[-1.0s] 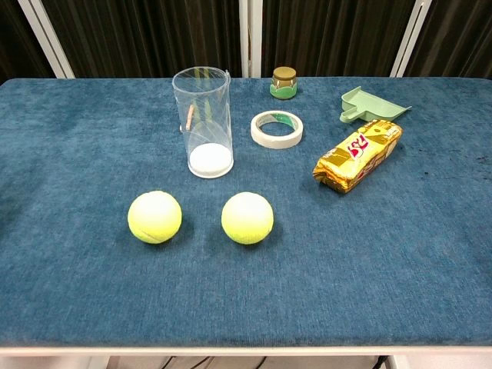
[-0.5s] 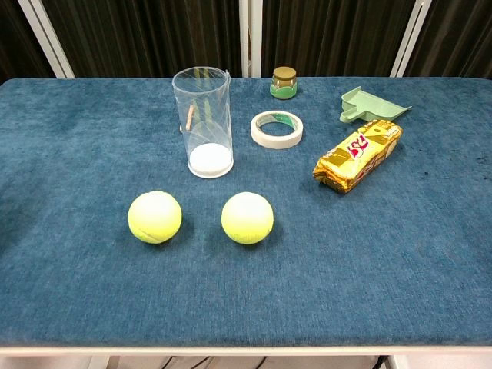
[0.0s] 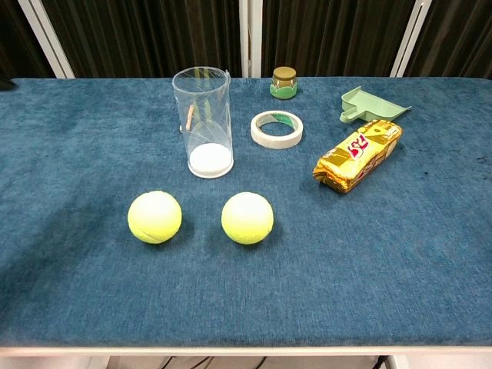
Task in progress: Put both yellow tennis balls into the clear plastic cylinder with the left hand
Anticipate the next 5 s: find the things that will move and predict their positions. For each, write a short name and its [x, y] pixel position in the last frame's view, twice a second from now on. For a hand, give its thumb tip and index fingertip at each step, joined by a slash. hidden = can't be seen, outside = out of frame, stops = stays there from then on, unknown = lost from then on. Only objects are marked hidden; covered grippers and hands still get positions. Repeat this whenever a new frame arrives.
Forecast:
yellow tennis ball: [155, 218] [155, 218] [155, 218] [155, 218] [146, 198] [123, 85] [163, 36] [194, 46] [203, 92] [208, 143] [208, 149]
left robot hand: [0, 181]/[17, 85] [98, 236]/[153, 132] [128, 249]/[179, 164] [144, 254]/[182, 197] [146, 229]/[172, 181] [133, 115]/[150, 68] [174, 65]/[187, 14] [205, 72]/[215, 23] [207, 68]/[215, 15] [219, 103]/[218, 44] [229, 224]/[286, 153]

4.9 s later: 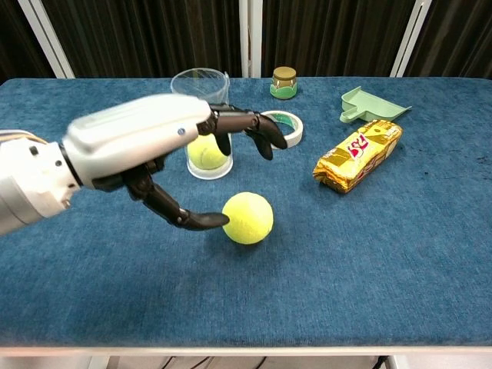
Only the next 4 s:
yellow tennis ball: [247, 218] [247, 218] [246, 218] [249, 190] [224, 95] [199, 52] [199, 91] [203, 111] [202, 114]
left robot hand: [228, 219]/[286, 147] [232, 242]/[288, 176] [239, 251]/[283, 199] [251, 220]/[279, 178] [231, 123]/[252, 75] [209, 75]/[222, 32] [203, 71]/[218, 18] [192, 57]/[201, 0] outside

